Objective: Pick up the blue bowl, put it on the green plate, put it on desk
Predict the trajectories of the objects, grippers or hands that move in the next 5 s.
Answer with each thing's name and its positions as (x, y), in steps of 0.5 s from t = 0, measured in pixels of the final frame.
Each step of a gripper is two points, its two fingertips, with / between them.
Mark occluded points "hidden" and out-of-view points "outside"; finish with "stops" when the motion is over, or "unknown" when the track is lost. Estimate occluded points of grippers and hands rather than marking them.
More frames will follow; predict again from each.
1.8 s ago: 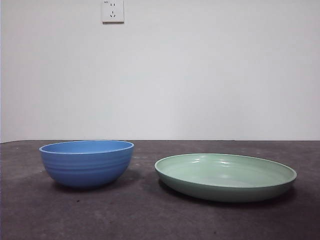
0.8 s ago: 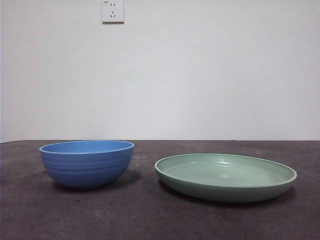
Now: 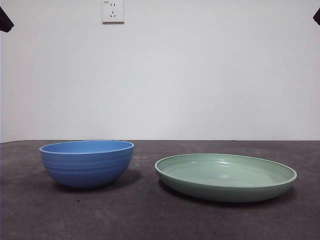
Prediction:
blue bowl: (87, 164) (87, 164) (87, 164) (87, 164) (87, 164) (87, 164) (87, 164) (87, 164) (84, 163) (91, 135) (129, 80)
left gripper: (9, 32)/(13, 26) (9, 32)/(17, 23) (6, 39)/(26, 11) (2, 47)/(33, 1) (1, 68)/(37, 24) (7, 116)/(51, 80) (25, 148)/(66, 119) (43, 157)/(76, 139) (44, 157)/(53, 157) (55, 130)/(61, 129) (92, 77)/(98, 75)
right gripper: (314, 18)/(318, 24) (310, 12)/(315, 18) (310, 11)/(315, 17) outside outside outside outside outside outside outside outside

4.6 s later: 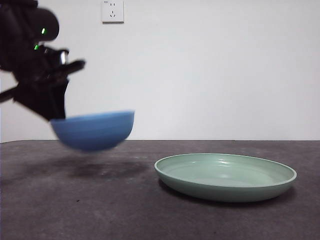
blue bowl: (93, 130) (135, 73) (202, 106) (226, 143) (224, 158) stops
left gripper: (57, 125)/(63, 124) (99, 71)/(105, 69) (161, 101)/(167, 99) (184, 132)/(190, 131) (171, 136)/(202, 132) (141, 50)/(185, 33) outside outside outside outside outside

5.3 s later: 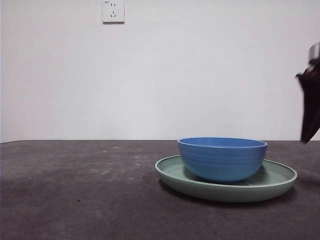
blue bowl: (222, 160) (222, 160) (216, 155) (194, 137) (143, 106) (120, 154) (126, 161) stops
green plate: (226, 178) (226, 178) (222, 176) (203, 158) (147, 125) (123, 173) (128, 180) stops
right gripper: (303, 143)/(319, 155) (270, 165)/(304, 177) (265, 167)/(286, 172) (249, 149)/(260, 149) (198, 120)/(206, 120) (178, 163)/(189, 165) (180, 145)/(204, 155) (183, 101)/(218, 116) outside outside outside

